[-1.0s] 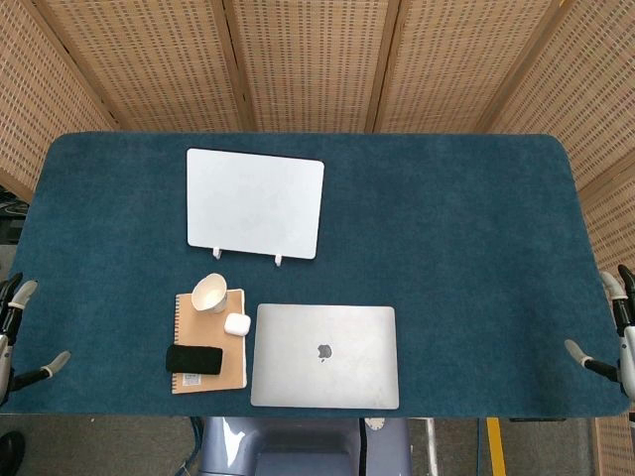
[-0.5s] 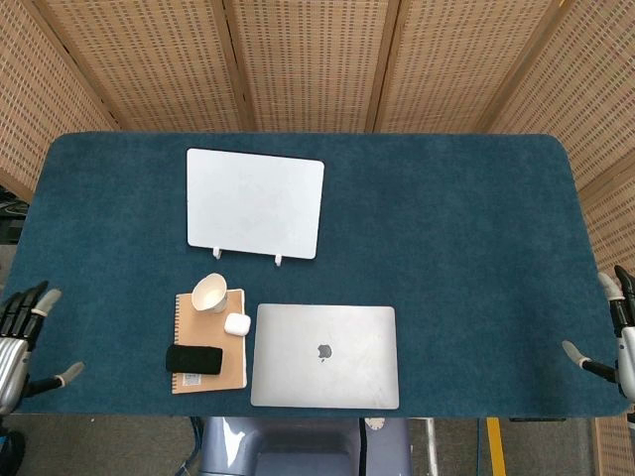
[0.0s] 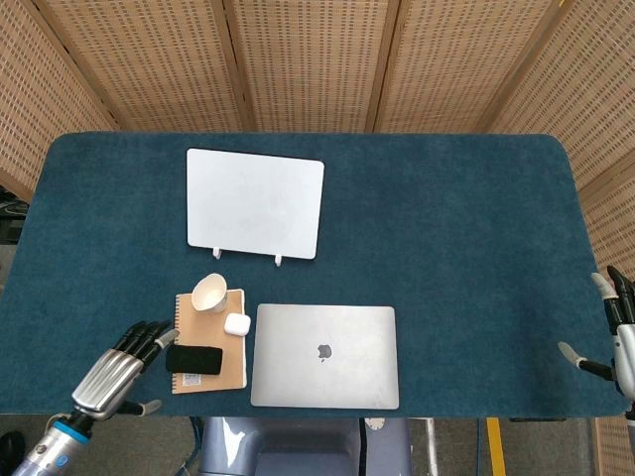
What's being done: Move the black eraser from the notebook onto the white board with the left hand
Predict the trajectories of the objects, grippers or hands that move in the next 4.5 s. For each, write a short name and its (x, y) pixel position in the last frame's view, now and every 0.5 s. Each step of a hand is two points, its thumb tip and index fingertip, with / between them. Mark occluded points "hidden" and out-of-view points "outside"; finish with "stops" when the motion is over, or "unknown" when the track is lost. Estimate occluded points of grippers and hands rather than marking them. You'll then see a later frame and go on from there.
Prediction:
black eraser: (193, 359) (193, 359) (193, 359) (191, 359) (193, 291) (201, 230) (212, 200) (221, 198) stops
left robot hand: (160, 403)/(178, 332) (201, 387)/(220, 331) (205, 380)/(217, 339) (200, 377)/(208, 340) (204, 307)/(207, 273) (213, 246)/(216, 215) (224, 214)/(229, 186) (232, 212)/(237, 183) (236, 209)/(243, 153) (211, 233)/(212, 167)
right robot hand: (561, 344)/(593, 275) (560, 342)/(591, 273) (561, 341)/(594, 271) (562, 340)/(595, 270) (564, 339)/(598, 269) (567, 335)/(602, 267) (570, 331)/(605, 265) (570, 329)/(606, 264) (570, 329)/(606, 264) (562, 334)/(595, 266)

